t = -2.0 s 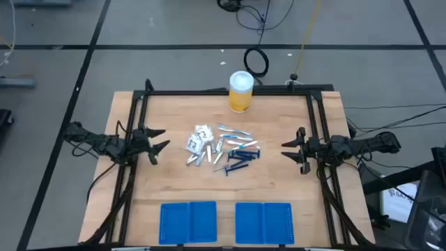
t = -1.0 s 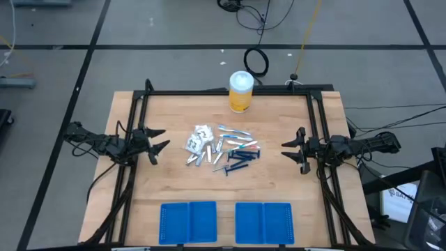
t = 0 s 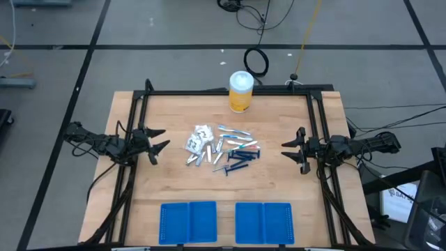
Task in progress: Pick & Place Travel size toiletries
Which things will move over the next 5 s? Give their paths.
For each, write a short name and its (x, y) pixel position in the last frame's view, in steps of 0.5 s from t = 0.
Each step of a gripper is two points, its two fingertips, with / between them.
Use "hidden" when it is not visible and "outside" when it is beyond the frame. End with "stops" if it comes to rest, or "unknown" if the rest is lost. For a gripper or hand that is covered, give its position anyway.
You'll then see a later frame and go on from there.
robot's right gripper: (282, 152)/(282, 146) (282, 152)/(282, 146) (282, 152)/(282, 146) (282, 152)/(282, 145) (282, 151)/(282, 146) (281, 150)/(281, 144) (274, 135)/(278, 127) (243, 131)/(247, 123) (242, 132)/(246, 125) (243, 136)/(246, 129) (245, 133)/(245, 132)

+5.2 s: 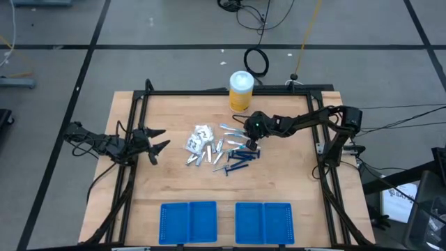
wrapped light blue toothbrush: (236, 130) (234, 125) (243, 152) (262, 189) (279, 216) (287, 219) (287, 220) (281, 224) (281, 220) stops
robot's right gripper: (243, 131)/(244, 130) (243, 126)/(243, 126) (256, 151)/(256, 150) (281, 191)/(280, 190) (292, 207)/(291, 206) (304, 211)/(303, 210) (300, 212)/(299, 210) (292, 220)/(290, 217) (281, 214)/(277, 207) (250, 180)/(250, 173) (244, 131)/(247, 123)

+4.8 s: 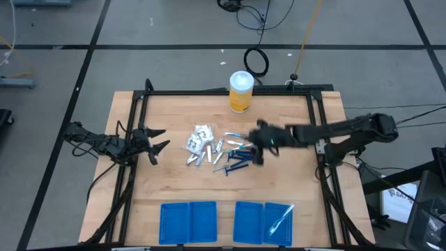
wrapped blue and white toothbrush: (240, 136) (240, 136) (240, 135) (240, 131) (244, 149) (251, 180) (266, 214) (267, 216) (271, 221) stops
robot's right gripper: (243, 146)/(244, 139) (242, 137)/(244, 130) (244, 139)/(245, 134) (245, 135)/(245, 134) (245, 137)/(245, 136) (257, 183)/(257, 183) (275, 221)/(275, 221) (275, 225)/(275, 225) (280, 230)/(280, 229) (276, 228)/(277, 224) (274, 226)/(275, 219)

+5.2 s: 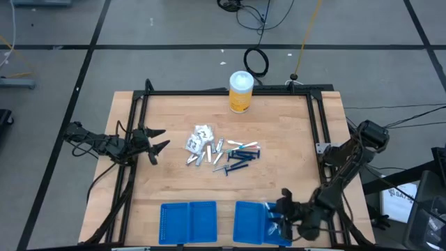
robot's right gripper: (267, 219)/(268, 213) (247, 182)/(247, 176) (248, 145)/(249, 140) (250, 146)/(251, 141) (251, 146)/(251, 144) (250, 145)/(251, 144) (249, 144)/(250, 142) (245, 140)/(246, 138) (237, 145)/(238, 139) (239, 146)/(239, 141) (239, 144)/(239, 143)

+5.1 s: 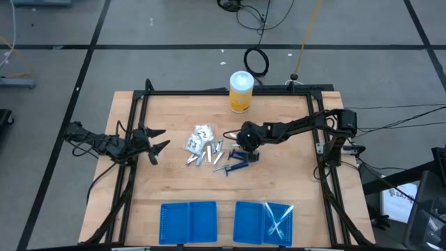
green and white toothbrush: (242, 145) (238, 140) (245, 181) (261, 204) (269, 217) (272, 225) stops
robot's right gripper: (239, 144)/(239, 142) (236, 141)/(236, 140) (246, 183)/(246, 181) (263, 208)/(264, 207) (266, 218)/(266, 217) (270, 226)/(270, 222) (266, 224)/(266, 217) (245, 182)/(246, 174) (240, 137)/(244, 129) (243, 140)/(247, 133) (243, 142)/(245, 137)

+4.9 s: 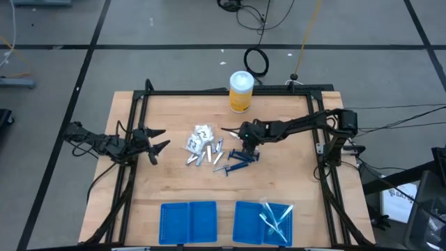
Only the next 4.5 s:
red and white toothbrush: (245, 141) (243, 139) (242, 139) (242, 139) (242, 139) (243, 140) (247, 157) (252, 178) (269, 213) (269, 222)
robot's right gripper: (243, 143)/(245, 137) (241, 136)/(241, 136) (247, 150)/(247, 150) (242, 139)/(244, 134) (239, 140)/(242, 133) (242, 139)/(243, 138) (239, 138)/(239, 137) (252, 179)/(252, 178) (267, 214)/(268, 212) (267, 223)/(268, 221)

